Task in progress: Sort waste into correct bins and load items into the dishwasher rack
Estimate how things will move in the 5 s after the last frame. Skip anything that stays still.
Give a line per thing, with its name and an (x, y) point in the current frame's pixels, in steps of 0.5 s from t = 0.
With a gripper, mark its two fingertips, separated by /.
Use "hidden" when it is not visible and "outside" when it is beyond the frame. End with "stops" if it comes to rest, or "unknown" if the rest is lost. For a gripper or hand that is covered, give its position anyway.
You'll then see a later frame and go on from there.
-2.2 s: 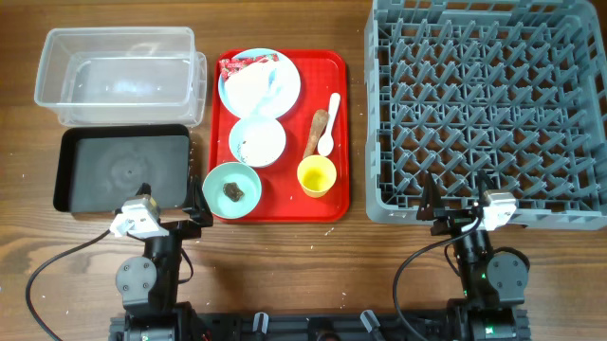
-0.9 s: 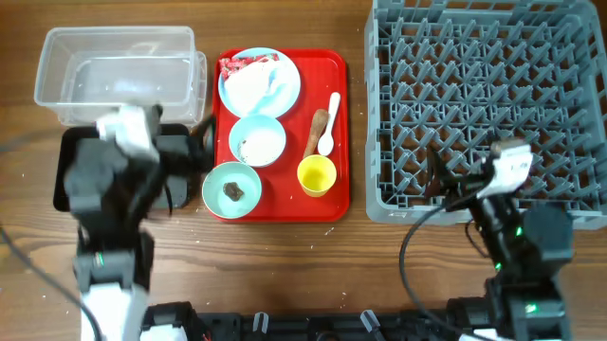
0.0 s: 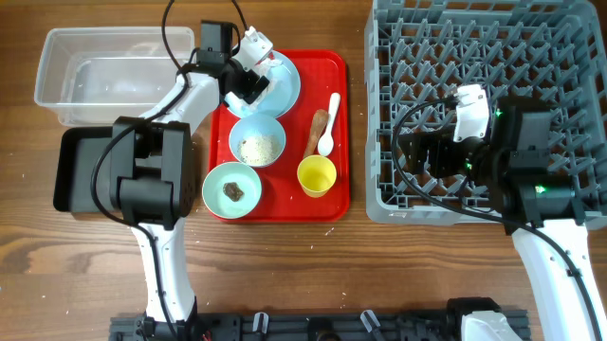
crumpled white napkin: (251, 87) (249, 89) hidden hidden (138, 82) stops
light blue bowl: (257, 141) (257, 141) (257, 141) (257, 141) (257, 141) (256, 141) (249, 138) (196, 145) (144, 143) (134, 135) (140, 131)
white rice: (258, 149) (258, 149) (258, 149) (258, 149) (258, 149) (257, 149) (256, 149) (163, 159) (137, 169) (122, 176) (125, 175)
robot's left gripper: (235, 52)/(263, 81) (255, 89)/(256, 89) outside (128, 45)/(174, 43) (269, 123)/(295, 131) (276, 146)/(287, 148) (281, 132)/(281, 132) (218, 130)/(218, 130) (137, 124)/(137, 124) (110, 125)/(110, 125) (112, 126)/(112, 126)

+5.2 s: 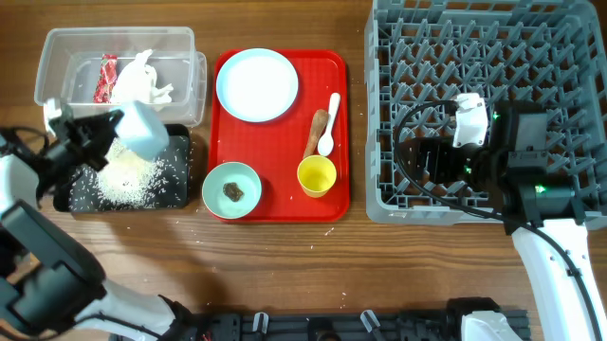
light blue bowl: (141, 130) (165, 111) (254, 140) (262, 142) (262, 142) (263, 142) (263, 143) (263, 143) (263, 143) (268, 141) (268, 141)
mint green bowl: (231, 189) (231, 189) (231, 189) (231, 189) (232, 190) (230, 184) (159, 156) (139, 138) (231, 177) (247, 193) (247, 193)
yellow cup: (316, 176) (316, 176) (316, 176) (321, 178) (322, 178) (322, 179) (322, 179) (322, 179) (322, 179) (321, 175) (309, 146)
brown food lump: (233, 191) (233, 191) (233, 191) (233, 191) hidden hidden (131, 155) (132, 169) hidden (132, 173) hidden
robot's left gripper: (123, 113)/(123, 113) (151, 96)/(151, 96) (290, 137)/(290, 137) (266, 148)/(296, 154) (259, 194)/(270, 194) (262, 194)/(262, 194) (167, 138)/(167, 138) (128, 121)/(128, 121) (250, 171)/(250, 171) (259, 172)/(300, 176) (303, 173)/(304, 173)

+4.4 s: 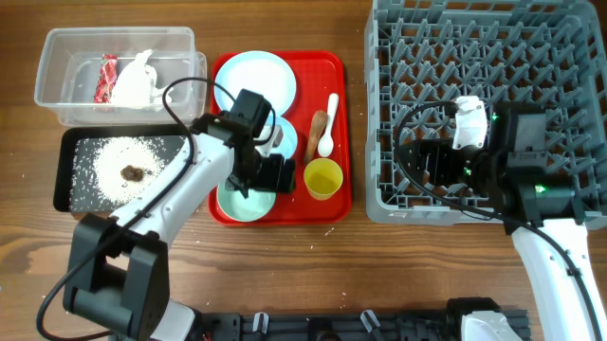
yellow cup: (322, 179) (310, 150) (299, 124) (290, 115) (291, 113) (294, 113) (294, 112) (356, 98) (427, 140) (440, 170) (427, 165)
robot's left gripper: (256, 184)/(294, 187) (302, 173)/(305, 174) (286, 124)/(286, 124) (286, 116)/(286, 116) (286, 116)/(286, 116) (288, 117)/(288, 117) (288, 118)/(288, 117) (288, 119)/(288, 116) (258, 120)/(268, 117) (245, 125)/(256, 122) (243, 124)/(254, 121)
robot's right gripper: (399, 150)/(443, 146) (399, 147)/(443, 142) (346, 118)/(366, 103) (318, 121)/(323, 95) (318, 120)/(321, 88) (317, 133)/(315, 99) (300, 126)/(301, 105) (398, 83)/(400, 74) (447, 155)/(474, 163) (423, 170)/(452, 178) (369, 121)/(413, 123)

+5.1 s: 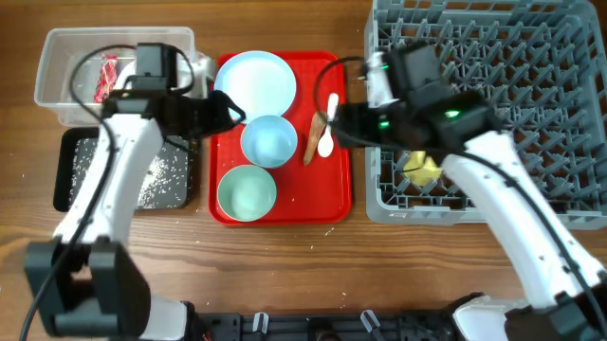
light blue bowl: (268, 141) (268, 141) (277, 132) (292, 115) (306, 99) (346, 82) (387, 65) (427, 47) (417, 49) stops
mint green bowl: (247, 193) (247, 193) (246, 193) (245, 193) (245, 193) (245, 193) (245, 193) (245, 193) (245, 193) (245, 193) (252, 176)
robot's left gripper: (234, 120)/(246, 117) (197, 116)/(213, 112) (171, 115)/(210, 106) (161, 116)/(208, 105) stops
robot's right gripper: (333, 127)/(373, 123) (298, 115)/(334, 113) (283, 139)/(305, 142) (285, 144)/(296, 147) (333, 108)/(333, 108) outside (452, 13)/(452, 12) (404, 28)/(420, 9) (312, 75)/(353, 55) (259, 188)/(283, 192) (277, 182)/(278, 182)

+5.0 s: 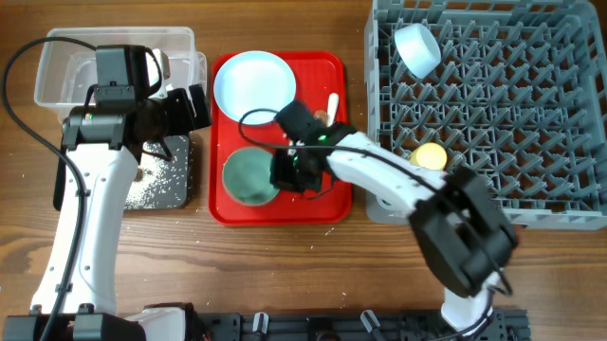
light blue plate: (255, 87) (255, 87) (255, 87) (255, 87) (255, 87) (255, 87) (258, 89) (263, 91) (262, 93) (261, 95) (262, 104)
mint green bowl: (252, 176) (319, 145) (386, 113) (453, 81) (430, 107) (420, 117) stops
robot's right gripper: (277, 182)/(278, 182) (484, 67)/(484, 67) (472, 71)/(472, 71) (467, 86)/(469, 84) (389, 106)/(422, 83) (281, 74)/(324, 71) (286, 90)/(302, 100) (279, 94)/(295, 98) (288, 94)/(309, 99) (298, 104)/(306, 107) (302, 116)/(303, 116)

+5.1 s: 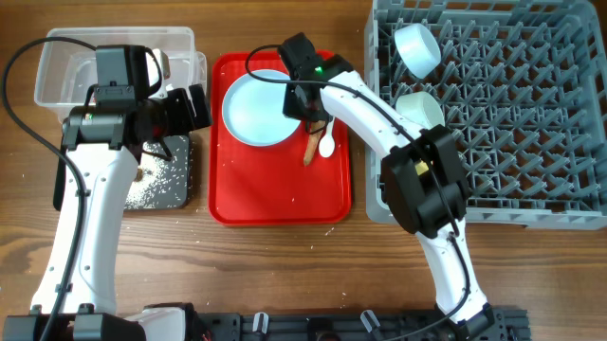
light blue plate: (263, 107) (312, 63) (403, 49) (477, 55) (478, 68) (481, 73) (485, 73) stops
robot's left gripper: (160, 117)/(208, 105) (160, 117)/(208, 105) (160, 117)/(208, 105) (160, 117)/(208, 105) (160, 117)/(208, 105) (160, 117)/(208, 105) (160, 117)/(208, 105) (161, 116)/(208, 105) (262, 101)/(306, 109) (297, 117)/(324, 128) (301, 123)/(321, 134)
robot's right gripper: (303, 111)/(303, 111) (344, 49)/(345, 49) (479, 31)/(480, 31) (570, 26)/(570, 26) (536, 40)/(537, 39) (493, 46)/(531, 29) (391, 35)/(445, 31) (341, 75)/(388, 85) (357, 79)/(405, 90) (369, 83)/(419, 94) (367, 82)/(417, 92)

